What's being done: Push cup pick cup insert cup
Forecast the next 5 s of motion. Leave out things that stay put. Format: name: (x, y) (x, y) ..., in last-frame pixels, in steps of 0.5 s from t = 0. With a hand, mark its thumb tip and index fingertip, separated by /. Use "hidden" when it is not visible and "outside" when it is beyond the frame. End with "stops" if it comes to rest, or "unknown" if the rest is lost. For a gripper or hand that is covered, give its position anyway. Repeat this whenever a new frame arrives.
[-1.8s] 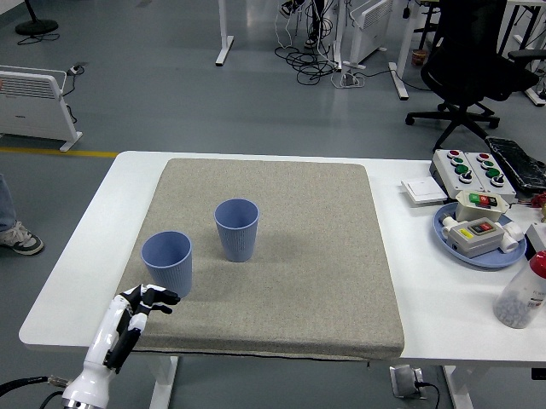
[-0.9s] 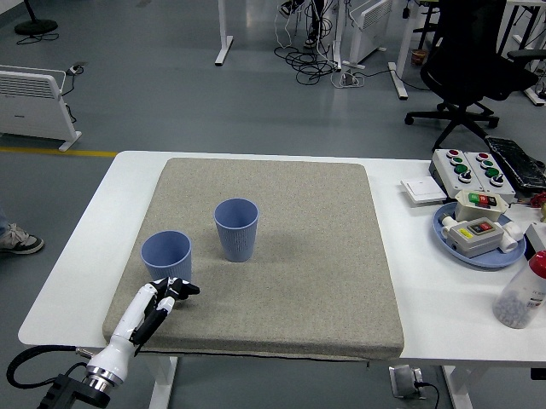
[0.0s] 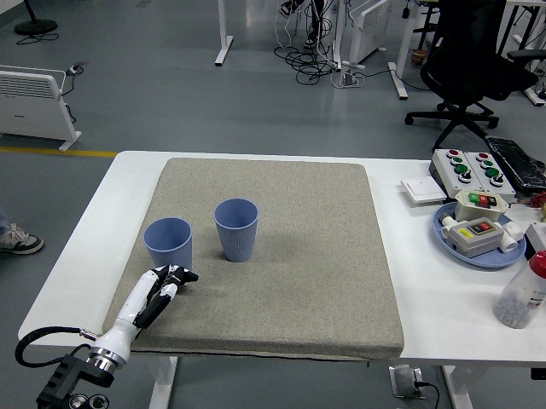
blue ribbed plastic cup: (169, 250) (171, 238) (172, 228) stops
blue ribbed plastic cup: (236, 229) (236, 229) (236, 229) (236, 229) (236, 229) (236, 229) (236, 229) (236, 229) (237, 231) (239, 216) (211, 169)
white and black robot hand: (177, 278)/(198, 277) (181, 263)/(200, 263) (183, 251)/(201, 252) (183, 247)/(199, 248) (181, 231)/(196, 229) (195, 203)/(206, 183) (261, 235)/(258, 177) (253, 240)/(253, 181) (251, 244)/(249, 195) (254, 229)/(249, 184) (228, 181)/(219, 133)

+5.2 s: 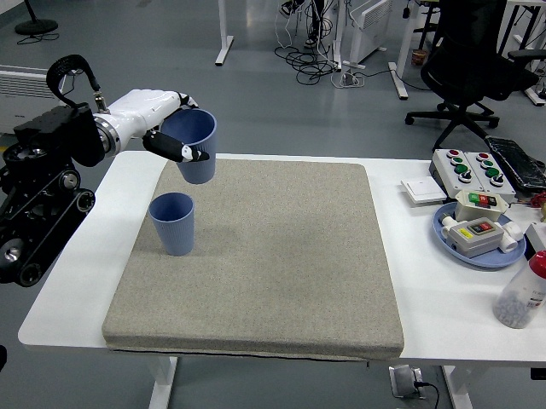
blue ribbed plastic cup: (191, 145) (167, 165) (163, 176) (164, 183) (167, 193) (171, 216) stops
white and black robot hand: (209, 157)/(198, 107) (186, 174)/(172, 127) (181, 183)/(168, 138) (181, 190)/(168, 147) (183, 190)/(172, 147) (172, 178)/(160, 131) (100, 138)/(109, 126) (67, 162)/(90, 161) (73, 205)/(102, 201) (82, 214)/(109, 210) (87, 219)/(111, 216)

